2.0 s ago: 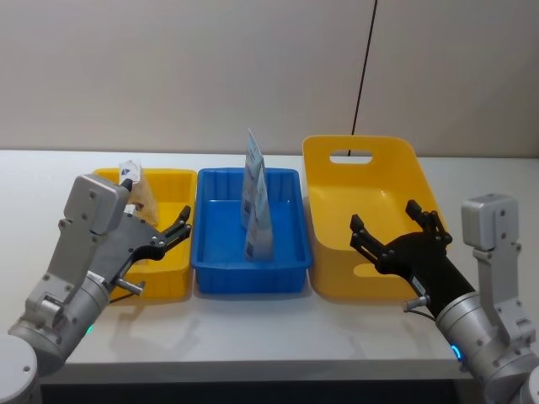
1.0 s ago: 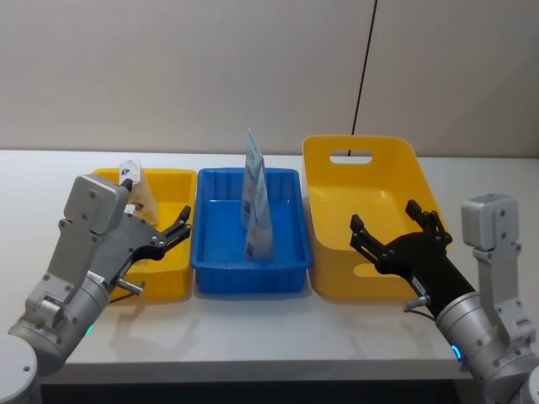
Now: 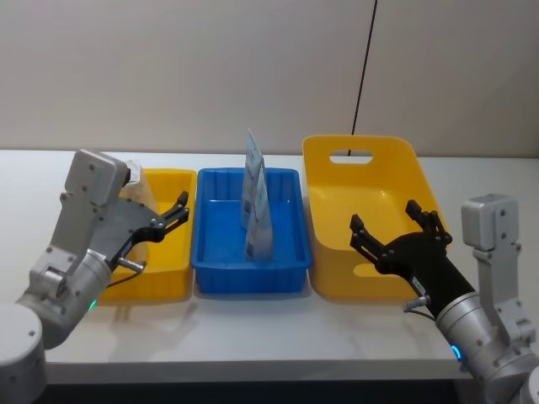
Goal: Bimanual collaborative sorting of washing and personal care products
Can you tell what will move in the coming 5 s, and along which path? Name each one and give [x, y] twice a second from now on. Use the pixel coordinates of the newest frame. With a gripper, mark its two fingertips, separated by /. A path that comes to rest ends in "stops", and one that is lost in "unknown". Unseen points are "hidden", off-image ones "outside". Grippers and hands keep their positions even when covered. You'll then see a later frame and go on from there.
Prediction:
white tissue pack: [127, 235] [127, 235] [127, 235] [127, 235] [127, 235] [127, 235] [127, 235] [127, 235] [127, 234] [127, 234] [127, 215]
robot's left gripper: [129, 172]/[183, 196] [120, 173]/[175, 189] [105, 192]/[160, 203] [98, 210]/[153, 220] [99, 224]/[152, 232] [97, 229]/[149, 235] [94, 228]/[145, 233] [101, 227]/[151, 232] [110, 225]/[142, 228] [113, 227]/[133, 229] [113, 222]/[132, 224]

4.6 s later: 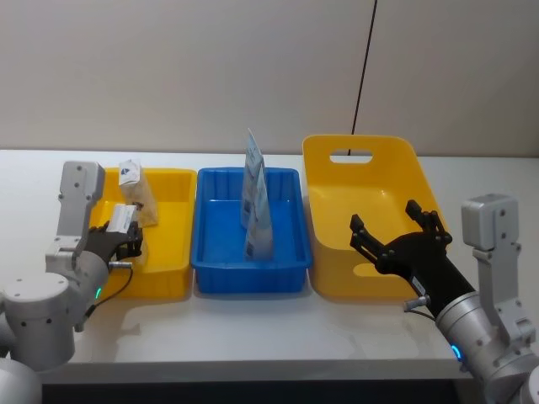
white tissue pack: [127, 234] [127, 210] [128, 186] [131, 163] [150, 152] [181, 159] [231, 180] [271, 197] [272, 203] [259, 209] [254, 216]
robot's left gripper: [113, 228]/[132, 229] [112, 218]/[132, 221] [109, 175]/[129, 181] [116, 141]/[136, 152] [137, 127]/[154, 143] [169, 133]/[182, 153] [231, 155]/[239, 178] [276, 172]/[283, 196] [267, 174]/[274, 196] [256, 183]/[262, 205] [252, 189]/[257, 213]

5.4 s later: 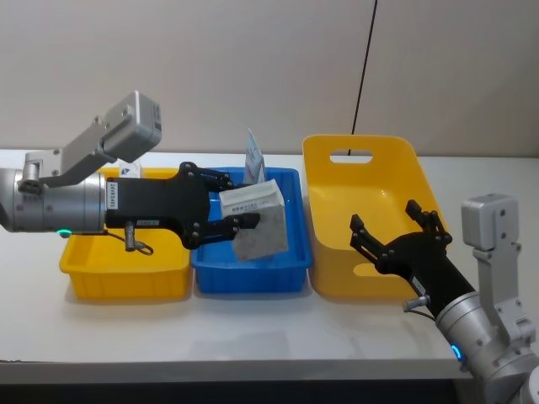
robot's right gripper: [355, 217]/[410, 202] [355, 217]/[409, 201] [344, 210]/[394, 189] [332, 203]/[372, 174] [325, 207]/[356, 174] [313, 214]/[337, 178] [316, 221]/[334, 180] [318, 235]/[331, 188] [302, 245]/[311, 191] [281, 254]/[287, 196] [260, 250]/[268, 193]

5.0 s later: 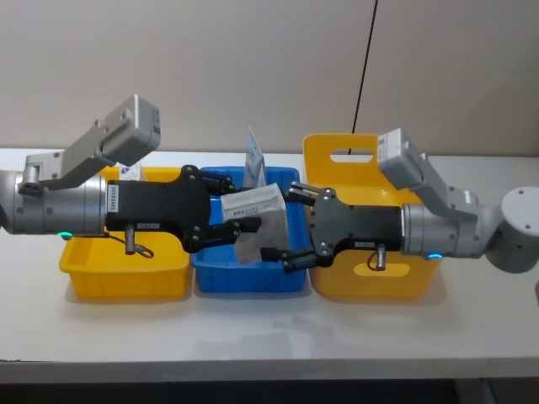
white tissue pack: [256, 223] [256, 223] [255, 222] [253, 222] [253, 222] [272, 223] [314, 221] [346, 207] [379, 193] [398, 185] [409, 180]
robot's left gripper: [255, 197]/[258, 221] [255, 197]/[258, 221] [255, 196]/[258, 220] [255, 193]/[260, 225] [252, 180]/[261, 239] stops
robot's right gripper: [260, 250]/[268, 193] [242, 248]/[251, 194] [237, 238]/[242, 208] [237, 234]/[240, 213] [237, 233]/[240, 212] [257, 233]/[260, 213] [298, 229]/[302, 209] [336, 215]/[344, 197] [365, 198]/[377, 182] [388, 185]/[403, 173] [404, 180]/[422, 171]

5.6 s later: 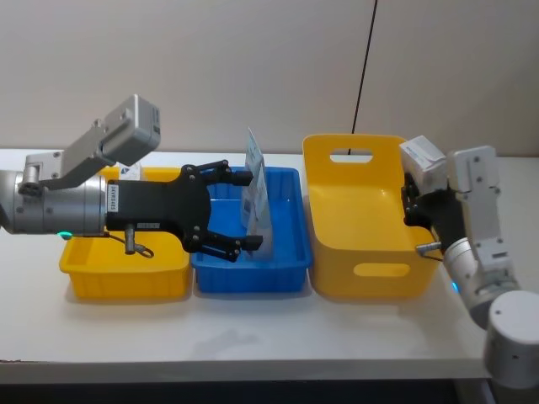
white tissue pack: [423, 174] [414, 173] [408, 171] [405, 170] [404, 170] [390, 168] [372, 168] [364, 168] [361, 165] [350, 167] [340, 220]
robot's right gripper: [412, 175]/[432, 170] [405, 171]/[424, 168] [400, 169]/[419, 167] [398, 169]/[418, 167] [398, 169]/[417, 167] [381, 163]/[401, 161] [361, 167]/[380, 164] [361, 166]/[379, 162] [356, 164]/[374, 160] [345, 166]/[363, 162] [347, 165]/[386, 158]

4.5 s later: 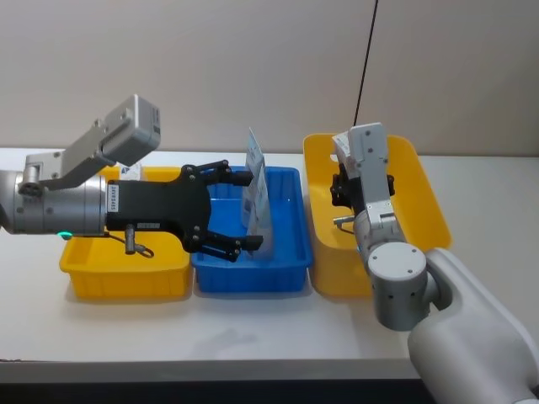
white tissue pack: [350, 167] [340, 220] [324, 221] [324, 221] [324, 221] [324, 221] [324, 221] hidden [324, 221] stops
robot's right gripper: [345, 166]/[363, 162] [347, 165]/[386, 158] [347, 161]/[398, 152] [328, 176]/[382, 163] [305, 218]/[359, 200] [292, 230]/[345, 211] [271, 229]/[323, 209] [254, 225]/[304, 205] [253, 221]/[302, 202] [242, 216]/[291, 197] [240, 209]/[284, 192]

